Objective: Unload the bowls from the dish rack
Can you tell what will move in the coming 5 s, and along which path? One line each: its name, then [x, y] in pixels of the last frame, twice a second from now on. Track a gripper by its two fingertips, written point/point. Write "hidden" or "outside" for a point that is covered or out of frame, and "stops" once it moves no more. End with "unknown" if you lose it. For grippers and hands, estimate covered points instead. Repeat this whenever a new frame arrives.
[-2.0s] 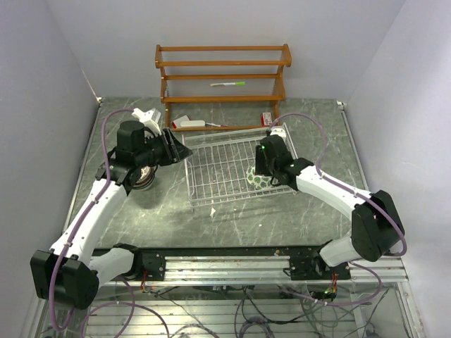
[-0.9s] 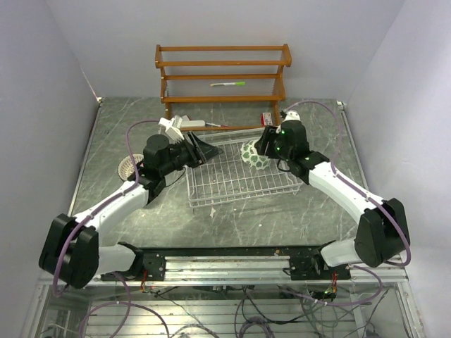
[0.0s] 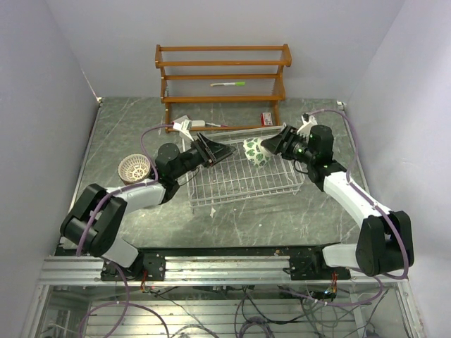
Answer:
green leaf-patterned bowl: [257, 151] [255, 151] [253, 150] [252, 149] [252, 150] [251, 151] [249, 148] [232, 145] [184, 156] [157, 163] [144, 163]
robot's left gripper: [232, 152]/[235, 149] [233, 153]/[236, 149] [238, 155]/[239, 151] [243, 154]/[244, 151] [248, 154]/[248, 152] [250, 153]/[251, 153] [253, 154]/[253, 154] [245, 137]/[245, 137] [198, 146]/[198, 146] [167, 166]/[167, 166] [152, 165]/[152, 165]
robot's right gripper: [263, 143]/[271, 146] [261, 140]/[267, 143] [260, 139]/[266, 142] [260, 140]/[265, 143] [259, 141]/[265, 143] [263, 141]/[264, 141] [263, 141]/[264, 141] [270, 140]/[272, 140] [271, 143]/[273, 143] stops

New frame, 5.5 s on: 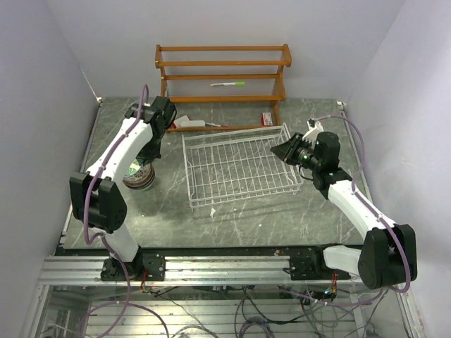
robot's left gripper: [143, 164]/[143, 164] [145, 168]/[145, 168] [147, 171]/[147, 171] [146, 171]/[148, 172] [142, 168]/[149, 169] [142, 165]/[149, 166] [142, 158]/[148, 158] [146, 147]/[154, 147] [139, 148]/[151, 147] [132, 168]/[142, 167] [138, 170]/[148, 169]
robot's right gripper: [272, 149]/[273, 149] [271, 151]/[273, 152] [271, 151]/[273, 152] [271, 151]/[273, 152] [271, 152]/[273, 153] [271, 152]/[273, 153] [271, 152]/[272, 153] [272, 152]/[275, 152] [289, 145]/[307, 149] [299, 157]/[319, 162] [300, 168]/[320, 173]

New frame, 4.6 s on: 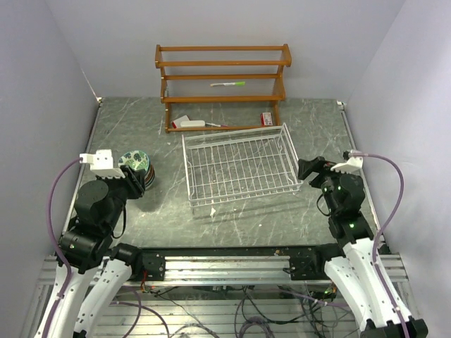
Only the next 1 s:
robot's right gripper: [301, 159]/[321, 164] [300, 168]/[320, 173] [300, 169]/[320, 174]

